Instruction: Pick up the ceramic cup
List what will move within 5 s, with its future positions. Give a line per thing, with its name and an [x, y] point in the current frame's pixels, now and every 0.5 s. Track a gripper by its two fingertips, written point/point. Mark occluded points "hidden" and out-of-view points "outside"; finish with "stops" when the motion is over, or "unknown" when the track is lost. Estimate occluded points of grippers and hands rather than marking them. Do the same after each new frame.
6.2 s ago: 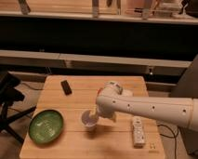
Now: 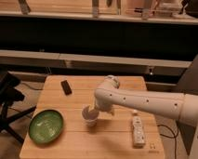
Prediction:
white ceramic cup: [90, 116] [90, 115] [90, 115] [90, 115] [90, 114] [90, 114] [90, 113] [90, 113] [91, 111] [92, 109] [93, 107]
robot's right gripper: [111, 115]/[91, 113] [111, 114]/[91, 112] [111, 114]/[91, 112] [111, 114]/[90, 111] [111, 113]/[90, 111] [111, 113]/[90, 111] [110, 112]/[90, 110] [108, 112]/[92, 111] [102, 112]/[98, 111] [101, 110]/[100, 109] [101, 108]/[99, 108]

